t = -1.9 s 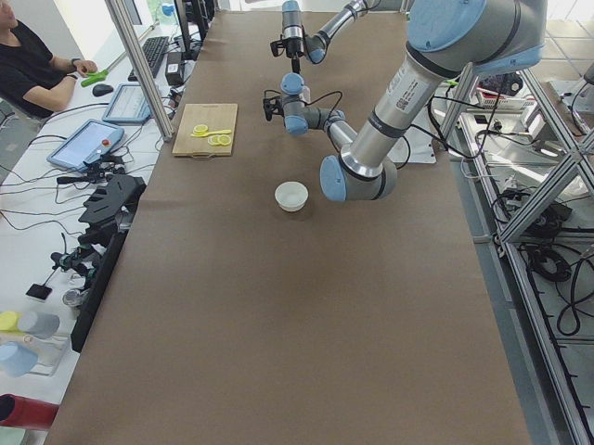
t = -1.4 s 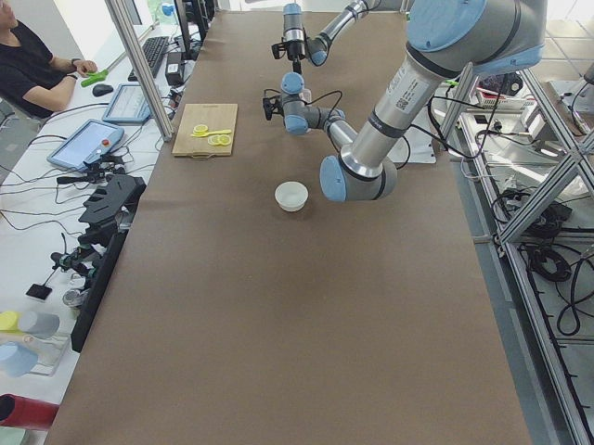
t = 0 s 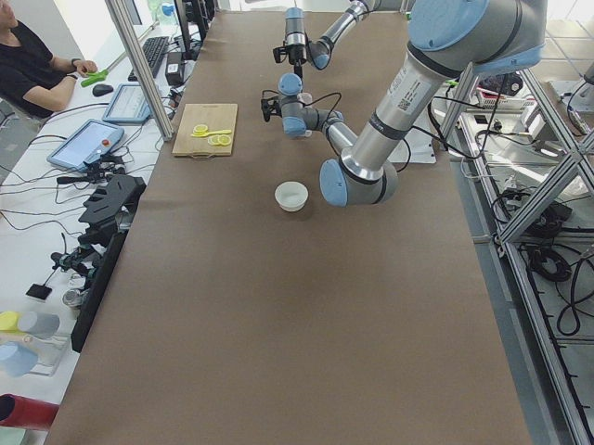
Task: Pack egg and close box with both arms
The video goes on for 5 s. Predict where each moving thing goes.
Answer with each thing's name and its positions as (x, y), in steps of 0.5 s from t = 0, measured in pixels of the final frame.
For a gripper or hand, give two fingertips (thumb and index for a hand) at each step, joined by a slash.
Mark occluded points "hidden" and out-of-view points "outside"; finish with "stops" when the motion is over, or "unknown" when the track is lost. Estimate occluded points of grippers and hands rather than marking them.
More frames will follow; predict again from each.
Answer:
green-handled reacher tool: (117, 60) (117, 60) (117, 60) (117, 60) (117, 60) (117, 60) (117, 60) (117, 60) (114, 56) (111, 52) (109, 49)
robot's left gripper: (285, 125)/(285, 125) (285, 126)/(285, 126) (284, 126)/(284, 126) (282, 128)/(282, 128) (279, 129)/(279, 129) (276, 132)/(276, 132) (277, 133)/(277, 133) (277, 133)/(277, 133) (279, 133)/(279, 133) (293, 136)/(293, 136) (297, 139)/(297, 139)
robot's right gripper: (300, 94)/(300, 94) (301, 97)/(301, 98) (301, 97)/(301, 99) (300, 98)/(301, 100) (301, 102)/(302, 104) (305, 109)/(306, 111) (311, 117)/(312, 122) (313, 113)/(314, 119) (312, 112)/(313, 118) (304, 105)/(306, 111) (302, 105)/(304, 111)

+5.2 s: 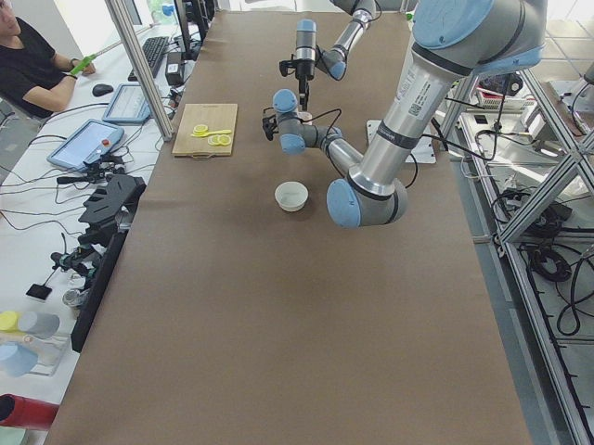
green-handled reacher tool: (109, 48) (108, 47) (108, 46) (108, 44) (107, 43) (107, 43) (107, 43) (107, 39) (107, 34) (108, 30) (90, 25)
hand on the left: (72, 74)/(77, 75) (72, 74)/(76, 75) (71, 74)/(76, 75) (71, 74)/(75, 74) (70, 69)/(75, 70) (69, 58)/(73, 61) (68, 47)/(72, 51) (74, 49)/(78, 54) (80, 51)/(86, 58) (87, 53)/(93, 63) (77, 48)/(83, 55)
robot's left gripper: (295, 140)/(295, 140) (294, 140)/(294, 140) (293, 140)/(293, 140) (292, 140)/(292, 140) (287, 136)/(287, 136) (266, 137)/(265, 136) (253, 161)/(250, 138) (229, 199)/(227, 170) (223, 249)/(226, 218) (234, 289)/(241, 256) (241, 297)/(248, 264)
robot's right gripper: (302, 106)/(304, 112) (296, 99)/(298, 105) (298, 104)/(301, 108) (299, 103)/(302, 108) (298, 105)/(301, 109) (295, 100)/(298, 104) (278, 77)/(281, 80) (267, 54)/(268, 53) (275, 42)/(273, 37) (283, 28)/(280, 19) (293, 12)/(290, 4)

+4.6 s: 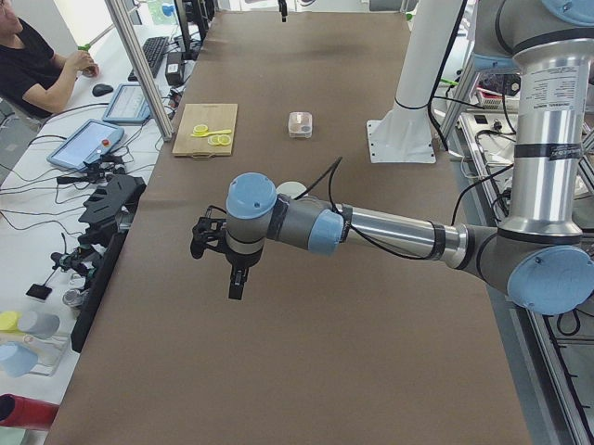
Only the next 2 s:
green-handled reacher tool: (108, 30) (88, 24) (69, 19) (52, 20) (36, 22)
hand on the left: (87, 54)/(94, 63) (76, 48)/(81, 54) (64, 42)/(69, 45) (52, 41)/(57, 43) (41, 40)/(45, 41)
robot's left gripper: (236, 292)/(243, 259) (240, 296)/(248, 263) (246, 299)/(252, 267) (249, 305)/(256, 272) (249, 305)/(255, 272)
robot's right gripper: (285, 26)/(282, 17) (294, 11)/(291, 3) (297, 6)/outside stops

